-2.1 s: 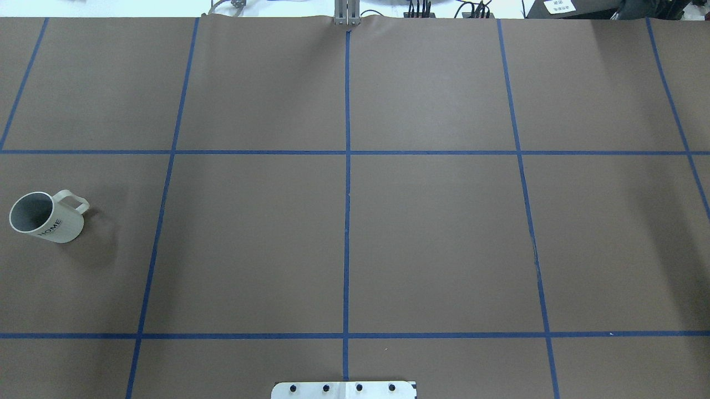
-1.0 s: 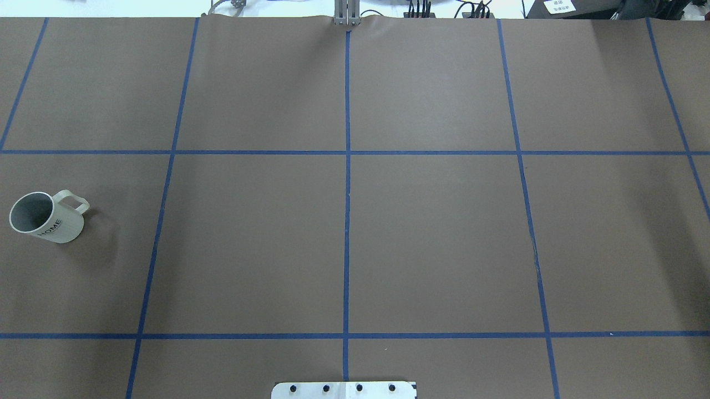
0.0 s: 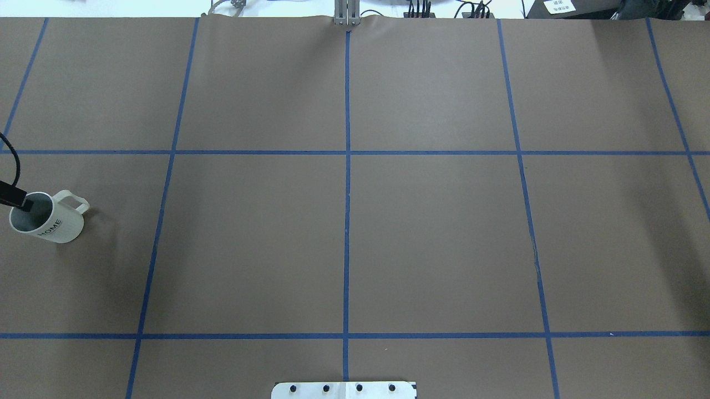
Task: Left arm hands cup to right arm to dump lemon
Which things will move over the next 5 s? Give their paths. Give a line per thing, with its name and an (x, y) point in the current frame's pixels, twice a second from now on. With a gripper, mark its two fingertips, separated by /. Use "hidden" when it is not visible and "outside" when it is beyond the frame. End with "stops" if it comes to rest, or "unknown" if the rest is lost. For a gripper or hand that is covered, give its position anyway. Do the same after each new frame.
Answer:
white mug: (50, 217) (50, 217) (87, 195) (186, 165) (313, 155) (376, 144) (391, 132) (395, 119) (399, 105) stops
robot's left gripper: outside/(29, 207) (18, 209)/(46, 212) (59, 196)/(61, 196) (155, 158)/(157, 157) (293, 160)/(295, 159) (357, 151)/(359, 150) (381, 139)/(383, 138) (381, 122)/(383, 120) (381, 110)/(383, 108) stops
robot's right gripper: outside outside outside outside outside (663, 123)/(686, 108) (554, 106)/(587, 89) (460, 132)/(498, 114) (414, 156)/(455, 136) (390, 166)/(434, 148) (386, 167)/(432, 152)

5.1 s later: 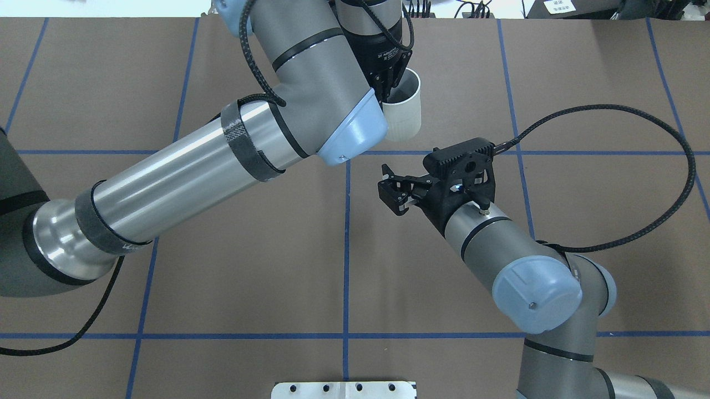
white mug: (399, 104) (397, 113) (399, 121) (403, 130) (409, 141) (414, 149) (414, 151) (450, 149) (504, 145) (558, 142) hidden
robot's left gripper: (379, 112)/(380, 111) (377, 121)/(378, 120) (379, 129)/(381, 128) (381, 138)/(382, 137) (389, 152)/(391, 151) (393, 163)/(394, 161) (393, 165)/(395, 163) (390, 169)/(405, 157) (369, 141)/(413, 104) (347, 121)/(390, 83) (338, 123)/(381, 87)
robot's right gripper: (386, 169)/(432, 154) (386, 174)/(433, 159) (383, 171)/(431, 157) (386, 167)/(434, 154) (385, 167)/(433, 154) (384, 168)/(432, 154) (386, 167)/(430, 154) (387, 167)/(429, 155) (405, 166)/(447, 155) (508, 160)/(548, 151) (617, 146)/(657, 141)

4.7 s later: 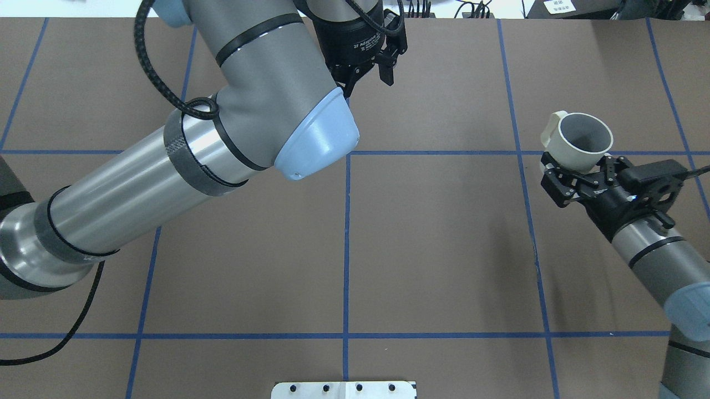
robot's left gripper: (342, 121)/(385, 84) (336, 125)/(378, 90) (334, 127)/(376, 92) (337, 133)/(379, 98) (337, 132)/(379, 97) (333, 128)/(375, 93) (332, 126)/(373, 91) stops
robot's right gripper: (551, 154)/(591, 146) (651, 140)/(691, 139) outside outside outside outside outside outside outside outside outside

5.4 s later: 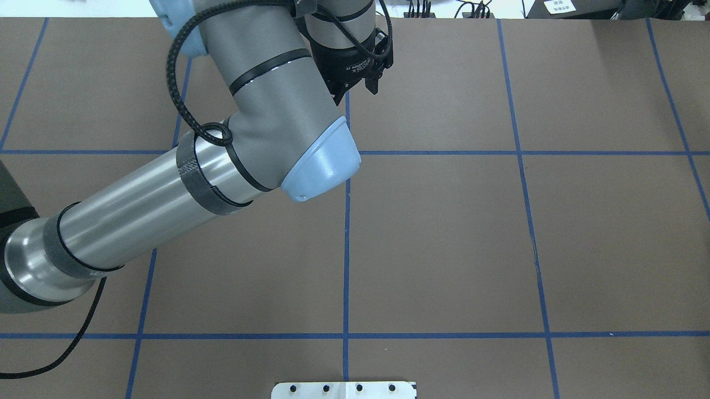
white mug: hidden hidden (683, 57) (604, 75) (467, 105) (424, 120) (395, 131) (390, 135) stops
robot's left gripper: (328, 124)/(370, 91) (328, 124)/(370, 91) (327, 124)/(372, 94) (326, 118)/(372, 90) (324, 116)/(371, 91) (330, 120)/(377, 95) (339, 135)/(382, 113) (349, 137)/(385, 120) (351, 137)/(382, 122) (353, 138)/(376, 127) (362, 137)/(370, 133)
robot's right gripper: outside outside (685, 42)/(690, 70) (574, 78)/(600, 85) (437, 115)/(475, 115) (382, 144)/(422, 141) (372, 138)/(413, 137) (367, 141)/(408, 139) stops

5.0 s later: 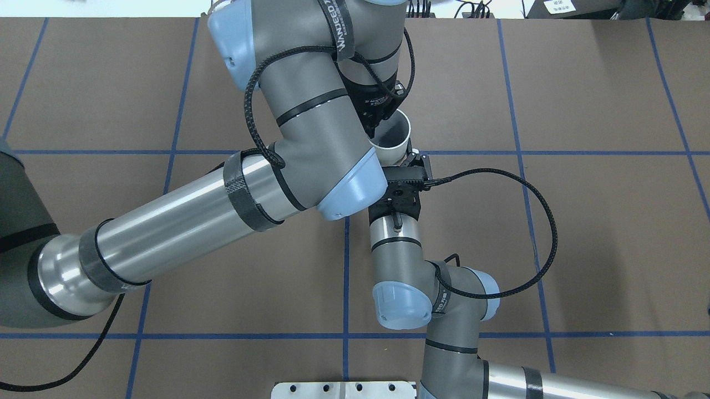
white mug: (388, 139) (388, 133) (390, 119) (359, 103) (264, 144) (158, 179) (103, 194) (63, 207) (52, 214) stops
robot's left gripper: (361, 137)/(370, 133) (366, 136)/(369, 134) (367, 115)/(369, 114) (341, 92)/(343, 91) (233, 143)/(235, 143) (131, 172)/(133, 172) (51, 192)/(53, 192) (29, 201)/(31, 201) (21, 200)/(29, 201) outside outside
robot's right gripper: (364, 143)/(406, 141) (365, 145)/(411, 142) (376, 157)/(420, 152) (384, 168)/(428, 161) (429, 149)/(473, 138) (506, 128)/(548, 113) (599, 121)/(641, 105) (633, 125)/(673, 110) (636, 125)/(675, 110) (672, 135)/outside outside

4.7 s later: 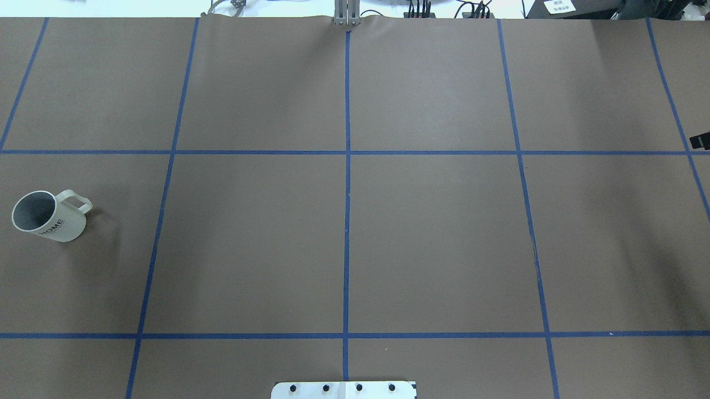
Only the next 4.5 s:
robot's right gripper: (699, 146)/outside outside outside outside outside outside outside outside outside outside

